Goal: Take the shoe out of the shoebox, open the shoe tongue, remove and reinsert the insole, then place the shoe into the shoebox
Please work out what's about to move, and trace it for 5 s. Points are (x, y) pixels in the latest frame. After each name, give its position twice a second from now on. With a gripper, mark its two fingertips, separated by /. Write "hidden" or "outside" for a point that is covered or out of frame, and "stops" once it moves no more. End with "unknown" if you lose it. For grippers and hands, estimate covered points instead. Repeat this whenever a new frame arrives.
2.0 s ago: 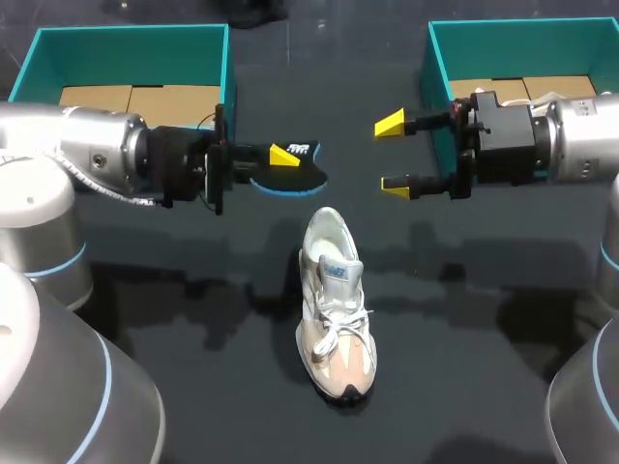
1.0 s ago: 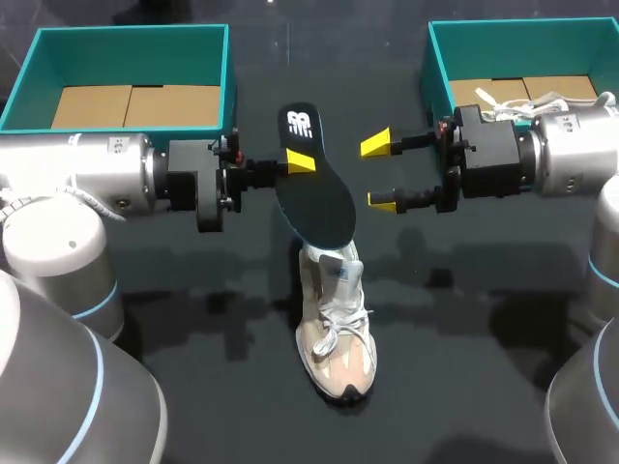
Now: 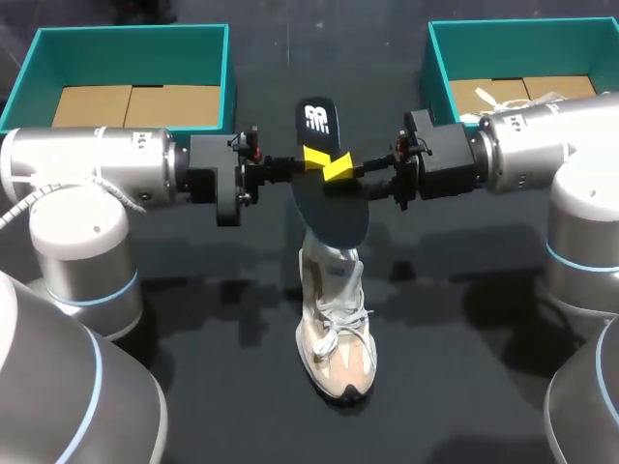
black insole: (328, 175) (334, 174) (335, 174) (339, 173) (352, 169) (354, 169) (359, 159) stops
robot's left gripper: (329, 165)/(329, 167) (334, 166)/(334, 168) (334, 165)/(334, 168) (320, 166)/(316, 187) (285, 170)/(272, 218) (274, 173)/(261, 227) (266, 185)/(251, 245) (264, 193)/(253, 253) (260, 214)/(256, 273) (263, 213)/(258, 271) (259, 222)/(256, 277)
robot's right gripper: (323, 176)/(325, 193) (322, 185)/(323, 194) (325, 188)/(325, 190) (331, 187)/(331, 189) (345, 181)/(346, 183) (348, 179)/(348, 181) (351, 172)/(352, 174) (351, 178)/(351, 180) stops

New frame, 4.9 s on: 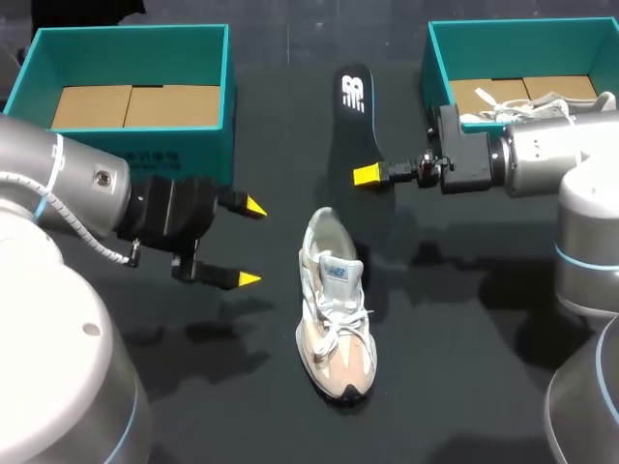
black insole: (359, 158) (353, 156) (346, 156) (340, 158) (336, 160) (333, 161) (335, 162) (338, 164) (337, 163) stops
robot's left gripper: (261, 221)/(256, 278) (255, 219)/(254, 269) (267, 229)/(268, 279) (269, 228)/(271, 276) (273, 227)/(275, 273) (286, 228)/(286, 273) (292, 230)/(292, 273) stops
robot's right gripper: (354, 179)/(354, 179) (348, 176)/(349, 177) (341, 175)/(341, 175) (333, 181)/(333, 181) (330, 184)/(330, 184) (325, 184)/(326, 184) stops

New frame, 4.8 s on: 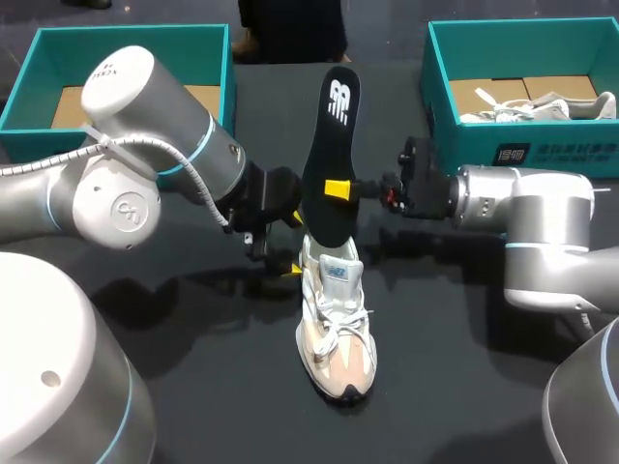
black insole: (332, 160) (332, 164) (331, 168) (330, 178) (327, 191) (328, 202) (329, 209) (331, 217) (334, 216) (334, 216) (334, 237)
robot's right gripper: (325, 187)/(324, 186) (324, 191)/(324, 190) (323, 196)/(323, 195) (322, 206)/(322, 206) (320, 218)/(320, 217) (322, 234)/(322, 234) (321, 249)/(321, 248) (317, 248)/(318, 245) (316, 238)/(316, 235) (318, 214)/(318, 213) (319, 235)/(319, 234)

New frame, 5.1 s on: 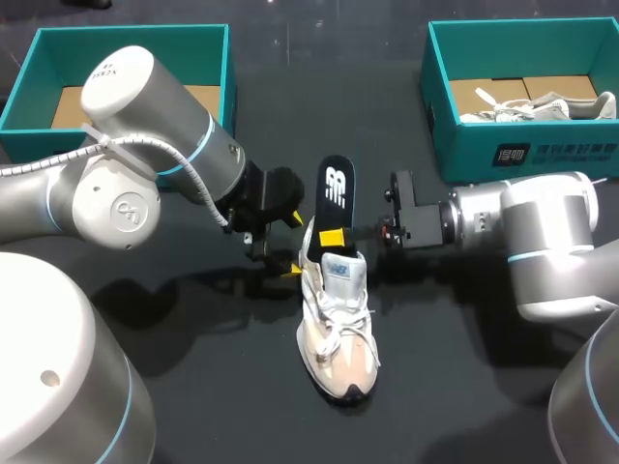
black insole: (334, 241) (334, 250) (333, 251) (335, 262) (335, 278) (338, 278) (339, 285) (339, 301) stops
robot's right gripper: (319, 241)/(319, 241) (313, 251)/(313, 250) (312, 227)/(312, 225) (317, 229)/(317, 229) (311, 251)/(311, 250) (311, 228)/(312, 226) (323, 228)/(323, 228) (314, 247)/(314, 247) (316, 230)/(317, 229) (318, 245)/(318, 245) (314, 238)/(319, 234)

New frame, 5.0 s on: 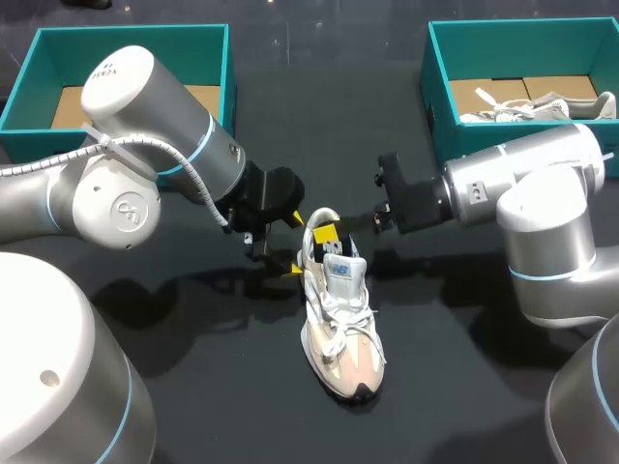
robot's left gripper: (297, 229)/(296, 272) (289, 226)/(286, 269) (261, 217)/(253, 261) (235, 205)/(223, 250) (206, 191)/(190, 236) (188, 184)/(171, 230) stops
robot's right gripper: (314, 238)/(319, 234) (330, 230)/(338, 227) (366, 228)/(377, 229) (392, 219)/(404, 221) (415, 211)/(416, 211) (404, 205)/(404, 205) (396, 203)/(396, 203) (356, 218)/(356, 218) (345, 223)/(345, 223) (344, 227)/(344, 227) (334, 237)/(334, 237)

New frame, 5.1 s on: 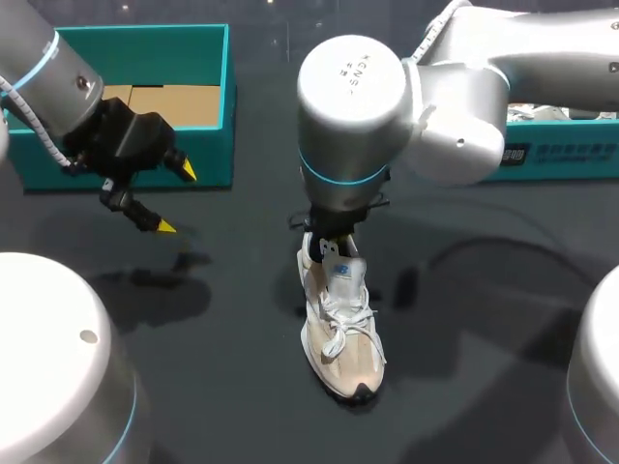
robot's right gripper: (334, 238)/(334, 238) (335, 250)/(335, 250) (334, 248)/(334, 248) (346, 251)/(346, 251) (341, 261)/(341, 261) (355, 256)/(355, 256) (348, 267)/(348, 267) (345, 255)/(345, 255) (346, 252)/(346, 252) (345, 260)/(345, 260) (337, 265)/(338, 265)

